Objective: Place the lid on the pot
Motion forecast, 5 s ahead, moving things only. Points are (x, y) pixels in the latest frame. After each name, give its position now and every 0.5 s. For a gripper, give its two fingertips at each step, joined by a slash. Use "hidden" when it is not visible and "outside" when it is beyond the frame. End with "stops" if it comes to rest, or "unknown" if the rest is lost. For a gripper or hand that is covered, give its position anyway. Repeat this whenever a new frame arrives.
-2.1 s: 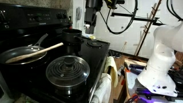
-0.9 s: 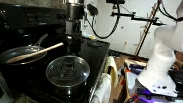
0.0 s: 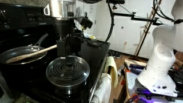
glass lid with black knob: (68, 71) (68, 71) (68, 71) (68, 69) (68, 64) (68, 47) (70, 33) (73, 24) (73, 23) (74, 24) (75, 24)
gripper: (68, 53)/(64, 63) (70, 55)/(68, 65) (71, 58)/(68, 68) (69, 61)/(68, 68) (70, 56)/(67, 62) (71, 40)/(67, 43) (73, 26)/(68, 27) (76, 18)/(70, 18) (75, 18)/(70, 18) (76, 19)/(71, 19) (78, 20)/(73, 19)

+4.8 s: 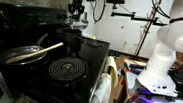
glass lid with black knob: (76, 23) (73, 24) (74, 26) (74, 27) (74, 27) (73, 27) (72, 28) (72, 29) stops
gripper: (78, 19)/(73, 19) (76, 20)/(70, 19) (76, 22)/(70, 21) (77, 23)/(72, 23) (76, 24)/(70, 23) (75, 24)/(70, 23) (74, 25)/(68, 25) (74, 25)/(69, 25) (75, 25)/(69, 25) (74, 27)/(69, 26) (74, 28)/(69, 27)

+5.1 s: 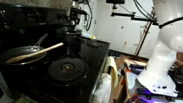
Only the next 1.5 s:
gripper: (74, 28)/(69, 27) (74, 28)/(69, 27) (76, 25)/(67, 24) (76, 19)/(68, 18)

